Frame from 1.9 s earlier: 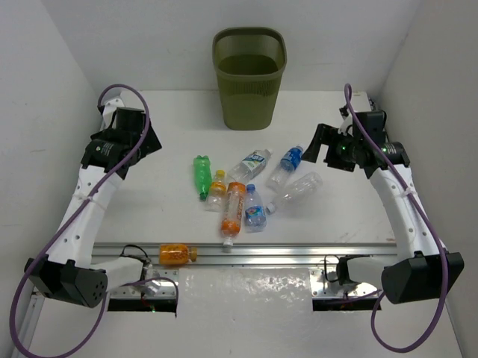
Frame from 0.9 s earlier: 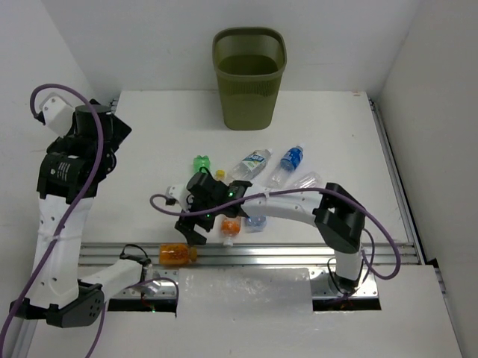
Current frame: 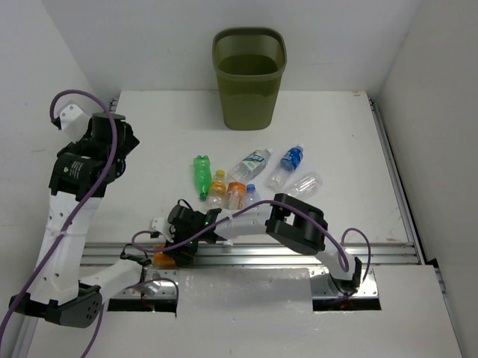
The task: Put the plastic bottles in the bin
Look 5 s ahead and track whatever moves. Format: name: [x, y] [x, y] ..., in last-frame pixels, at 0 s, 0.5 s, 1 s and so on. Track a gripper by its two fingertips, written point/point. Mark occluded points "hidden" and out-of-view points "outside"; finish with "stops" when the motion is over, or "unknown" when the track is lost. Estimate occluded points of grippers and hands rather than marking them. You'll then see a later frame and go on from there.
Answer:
short orange bottle: [171, 257] [172, 210] [219, 158] [238, 136] [245, 121] [245, 89] [233, 58] hidden hidden hidden hidden
clear unlabeled bottle: [296, 192] [296, 192] [296, 192] [296, 192] [296, 192] [296, 192] [296, 192] [296, 193] [301, 206] [297, 170] [280, 147]
robot's left gripper: [96, 162]/[122, 139] [114, 151]/[142, 132] [200, 130]/[220, 124] [225, 132]/[241, 127] [238, 121]/[246, 118] [235, 69]/[245, 66] [217, 50]/[234, 39] [193, 19]/[212, 5] [187, 98]/[210, 89] [249, 121]/[272, 120] [282, 130]/[289, 130]
robot's right gripper: [178, 263]/[180, 250] [180, 221]/[186, 208] [226, 163]/[238, 155] [233, 152]/[245, 145] [240, 143]/[254, 135] [263, 132]/[287, 124] [279, 150]/[304, 148] [283, 177]/[305, 190] [291, 200]/[309, 215] [286, 171]/[297, 174] [266, 153]/[275, 148]

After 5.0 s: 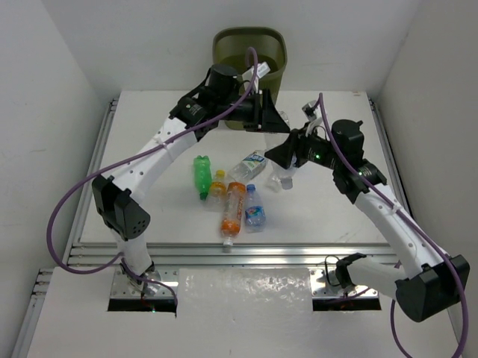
clear unlabeled bottle: [281, 148] [250, 96] [218, 44] hidden hidden hidden hidden hidden hidden hidden hidden
blue-label bottle with white cap: [285, 168] [285, 168] [285, 168] [286, 168] [292, 172] [284, 158] [276, 142] [280, 111] [252, 24] [249, 54] [245, 83]
robot's left gripper: [282, 130]/[289, 130] [242, 53]/[252, 49] [196, 23]/[200, 14] [205, 28]/[217, 14] [200, 56]/[223, 44] [244, 146]/[260, 140] [266, 140]/[273, 137] [283, 102]/[288, 102] [235, 9]/[245, 6] [208, 24]/[234, 15] [177, 74]/[203, 62]
robot's right gripper: [266, 153]/[275, 148] [298, 142]/[324, 147] [295, 161]/[320, 168] [281, 154]/[303, 164] [284, 177]/[297, 183] [271, 161]/[279, 157] [265, 162]/[270, 156] [266, 151]/[282, 141] [300, 160]/[326, 163] [276, 175]/[299, 176] [248, 207]/[270, 206]

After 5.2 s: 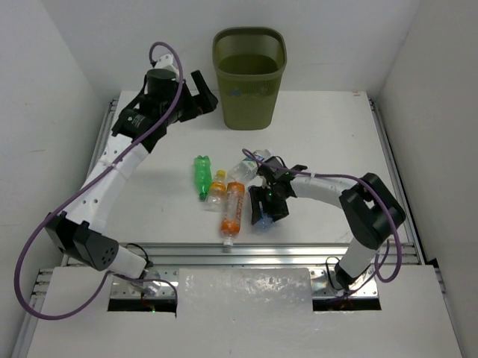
small water bottle with blue cap: [261, 210] [267, 181] [273, 146] [257, 79] [244, 67] [257, 92] stops
clear bottle with green-white label: [249, 166] [249, 166] [249, 166] [249, 166] [249, 166] [249, 166] [253, 166] [259, 164] [261, 141] [259, 132] [241, 87]
tall orange-label bottle: [233, 212] [233, 212] [233, 212] [233, 212] [233, 212] [233, 212] [236, 214] [241, 217] [249, 224] [254, 228] [252, 227]
robot's left gripper: [191, 108]/[217, 99] [242, 131]/[261, 127] [271, 143]/[275, 141] [254, 58]/[258, 56] [212, 32]/[227, 20] [183, 25]/[202, 9] [170, 96]/[194, 84] [177, 111]/[201, 102] [223, 104]/[238, 96] [260, 113]/[266, 110] [252, 74]/[261, 70]
robot's right gripper: [254, 222]/[269, 221] [263, 195]/[276, 190] [260, 169]/[272, 162] [284, 153]/[311, 151] [288, 167]/[315, 167] [260, 164]/[284, 174] [241, 159]/[260, 172] [254, 161]/[265, 170] [251, 146]/[264, 142] [246, 142]/[258, 134] [272, 129]/[299, 127]

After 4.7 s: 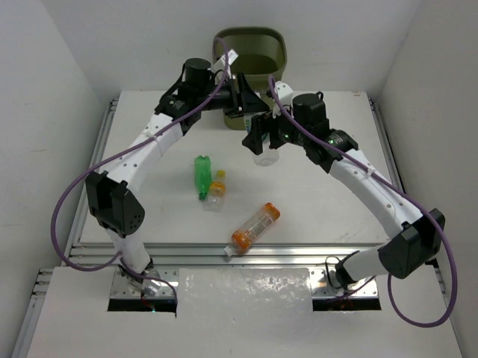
clear bottle with green-white label: [261, 131] [222, 46] [234, 64] [241, 73] [247, 81] [252, 87] stops
tall orange-label bottle: [254, 228] [251, 225] [251, 225] [250, 224] [249, 223] [249, 208] [260, 165] [264, 160] [260, 130] [255, 100] [253, 74]
robot's left gripper: [262, 111]/[269, 108] [212, 25]/[219, 18] [215, 36]/[226, 21] [177, 16]/outside [162, 104]/[187, 92] [195, 121]/[216, 113] [255, 142]/[267, 136] [268, 138]/[273, 135] [227, 38]/[234, 32] [211, 20]/[216, 7] [188, 12]/outside
robot's right gripper: [244, 141]/[264, 130] [301, 142]/[328, 147] [294, 158]/[320, 163] [264, 191]/[289, 202] [243, 219]/[267, 230] [240, 199]/[248, 199] [251, 165]/[258, 160] [252, 159]/[270, 149] [287, 147]/[314, 139] [296, 155]/[324, 149] [258, 167]/[283, 166]

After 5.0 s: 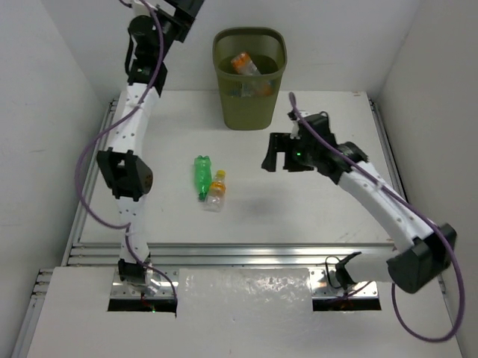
small bottle with yellow cap: [217, 191] [217, 191] [220, 195] [250, 197] [259, 169] [259, 144] [247, 94] [230, 31] [236, 75] [235, 87] [235, 87]
robot's left gripper: [193, 13]/outside [121, 74]/[141, 50] [148, 120]/[173, 105] [177, 133]/[199, 122] [205, 143]/[227, 135] [257, 147]/[268, 139] [258, 81]/[265, 77] [224, 23]/[236, 16] [181, 32]/[204, 19] [182, 151]/[205, 144] [195, 176]/[215, 173]
robot's right gripper: [262, 165]/[287, 165] [217, 180]/[239, 184] [214, 195]/[228, 197] [238, 199]/[257, 200] [253, 196]/[267, 193] [249, 157]/[261, 150] [261, 147]/[283, 141] [272, 154]/[296, 149] [267, 154]/[290, 150] [267, 164]/[291, 161] [268, 170]/[291, 167]

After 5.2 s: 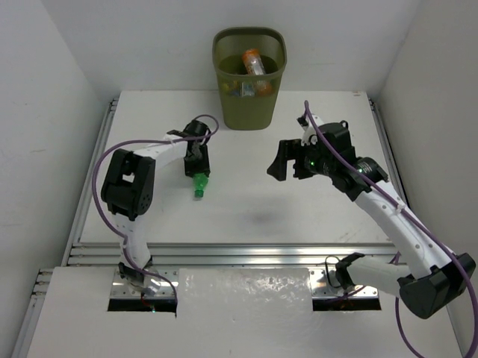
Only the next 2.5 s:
green bottle: [200, 175] [216, 61] [230, 16] [226, 41] [251, 89] [251, 89]
robot's left gripper: [200, 178]/[207, 177] [216, 58]/[228, 54] [224, 7]/[235, 1] [213, 23]/[231, 9] [185, 53]/[210, 41] [138, 151]/[166, 140]
robot's right gripper: [269, 170]/[292, 166] [270, 169]/[293, 166] [271, 170]/[295, 167] [272, 172]/[295, 169] [284, 152]/[312, 151] [307, 155]/[337, 154]

